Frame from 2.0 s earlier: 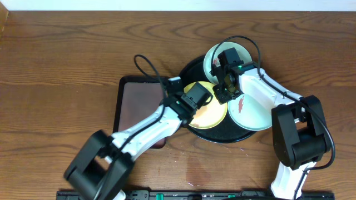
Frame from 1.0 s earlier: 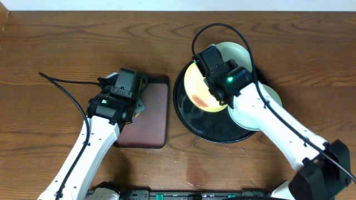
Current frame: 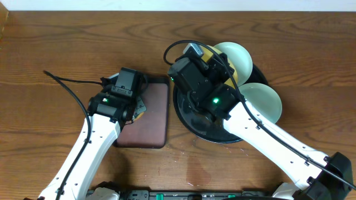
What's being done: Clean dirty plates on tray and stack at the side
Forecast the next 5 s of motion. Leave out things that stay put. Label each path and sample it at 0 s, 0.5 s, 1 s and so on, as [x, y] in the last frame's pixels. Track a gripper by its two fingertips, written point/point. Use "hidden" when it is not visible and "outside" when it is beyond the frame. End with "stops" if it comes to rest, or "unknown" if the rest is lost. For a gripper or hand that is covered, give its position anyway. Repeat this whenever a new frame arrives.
yellow plate: [216, 68] [215, 73] [266, 60] [294, 59] [291, 63] [289, 68] stops
pale green plate: [228, 65] [228, 65] [228, 65] [228, 65] [228, 65] [228, 65] [227, 65] [221, 69] [211, 78] [201, 87] [202, 93]
green and orange sponge: [137, 109] [137, 109] [137, 110] [138, 110] [138, 110] [139, 109] [139, 109] [141, 108] [144, 107] [146, 108] [160, 103]
robot's left gripper: [127, 106]/[128, 106] [127, 106]/[128, 106] [128, 106]/[129, 106] [129, 106]/[130, 106] [129, 105]/[130, 104] [130, 105]/[131, 105] [131, 105]/[132, 105] [131, 105]/[132, 105] [138, 102]/[139, 102] [139, 102]/[140, 102] [155, 93]/[156, 92]
robot's right gripper: [223, 56]/[223, 56] [232, 62]/[232, 62] [296, 66]/[296, 66] [315, 71]/[317, 72] [287, 61]/[296, 66] [240, 58]/[257, 57] [243, 62]/[254, 60] [245, 63]/[245, 63] [221, 76]/[224, 75] [220, 78]/[223, 77] [223, 84]/[223, 84]

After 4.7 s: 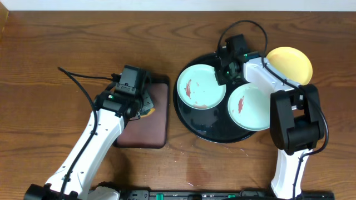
pale green plate: [201, 87] [202, 97] [204, 107] [203, 106] [203, 106] [203, 105] [202, 104] [202, 104] [201, 102] [200, 99] [206, 67]
green and orange sponge: [146, 108] [169, 100] [192, 92] [197, 97] [203, 102] [196, 106] [194, 107] [202, 109] hidden hidden [127, 103]
robot's left gripper: [140, 101]/[141, 101] [170, 91]/[171, 91] [187, 90]/[188, 90] [199, 98]/[200, 98] [201, 100]/[202, 100] [183, 107]/[184, 106] [186, 94]/[187, 94] [199, 106]/[200, 105] [176, 103]/[177, 102] [151, 91]/[152, 90] [113, 102]/[114, 102]
robot's right gripper: [221, 78]/[221, 78] [224, 89]/[224, 89] [223, 96]/[223, 96] [222, 95]/[222, 95] [221, 94]/[221, 94] [221, 94]/[221, 94] [220, 93]/[220, 93] [220, 93]/[220, 93] [220, 93]/[220, 93] [221, 88]/[221, 88] [228, 51]/[228, 51]

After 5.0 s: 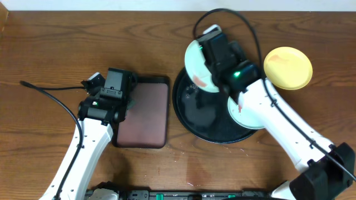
pale green plate: [206, 66] [212, 61] [221, 57] [273, 52] [300, 57] [297, 70] [293, 69] [289, 67] stops
robot's right gripper: [227, 50]/[227, 50] [223, 40]/[223, 40] [227, 42]/[227, 42] [292, 47]/[292, 47] [331, 76]/[331, 76] [306, 69]/[314, 76] [289, 72]/[299, 78] [269, 95]/[284, 100] [276, 104]/[291, 109] [278, 112]/[282, 114] [279, 111]/[280, 112]

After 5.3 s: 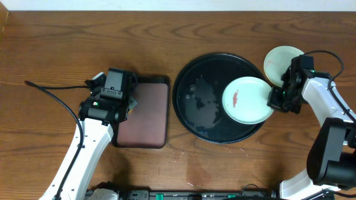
pale green plate: [249, 100] [225, 95] [215, 95] [213, 98] stops
green and orange sponge: [128, 106] [137, 100] [164, 90] [196, 86] [214, 95] [203, 102] [206, 97] [209, 93] [212, 90] [213, 96] hidden
robot's left gripper: [117, 102]/[118, 101] [122, 99]/[123, 99] [160, 89]/[161, 89] [200, 83]/[201, 83] [210, 95]/[211, 94] [190, 97]/[191, 96] [202, 93]/[203, 93] [198, 106]/[199, 106] [204, 84]/[205, 83] [205, 94]/[206, 94] [166, 85]/[167, 85]
robot's right gripper: [272, 106]/[272, 106] [244, 94]/[244, 94] [237, 98]/[237, 98] [235, 96]/[235, 96] stops

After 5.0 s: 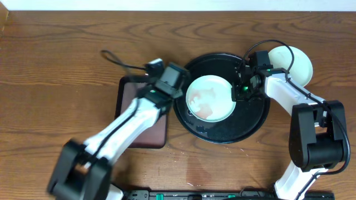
pale green plate: [211, 98] [216, 90] [225, 69] [240, 66] [256, 63] [279, 62] [294, 65] [288, 67] stops
green and orange sponge: hidden hidden [135, 109] [135, 109] [135, 109] [135, 109] [135, 108] [138, 110] [142, 114] stops
robot's left gripper: [164, 84]/[165, 84] [125, 101]/[126, 101] [119, 108]/[120, 107] [119, 108]/[120, 107] [119, 108]/[120, 107] [119, 108]/[120, 107] [119, 107]/[121, 106] [124, 109]/[125, 109] [138, 109]/[141, 108] [134, 109]/[146, 106] [110, 118]/[129, 112]
robot's right gripper: [233, 97]/[233, 97] [241, 81]/[241, 81] [249, 55]/[249, 55] [246, 38]/[246, 38] [260, 56]/[260, 56] [316, 79]/[316, 79] [315, 71]/[324, 80] [277, 59]/[286, 71] [242, 58]/[263, 64] [238, 68]/[262, 68] [252, 115]/[282, 110]

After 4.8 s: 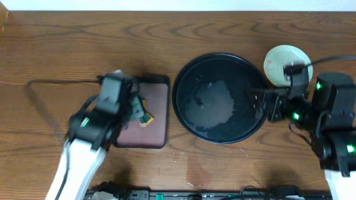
robot's left gripper: [121, 106]/[137, 101] [101, 140]/[125, 134] [100, 138]/[124, 132] [100, 138]/[124, 132] [100, 139]/[124, 132] [100, 139]/[124, 132] [100, 139]/[124, 132] [100, 139]/[124, 132] [100, 139]/[124, 132] [107, 130]/[132, 129] [102, 113]/[127, 113]
robot's right gripper: [246, 95]/[273, 92] [259, 130]/[292, 123] [264, 116]/[297, 112] [262, 128]/[294, 127] [265, 121]/[298, 118] [257, 111]/[288, 107] [262, 113]/[293, 112] stops

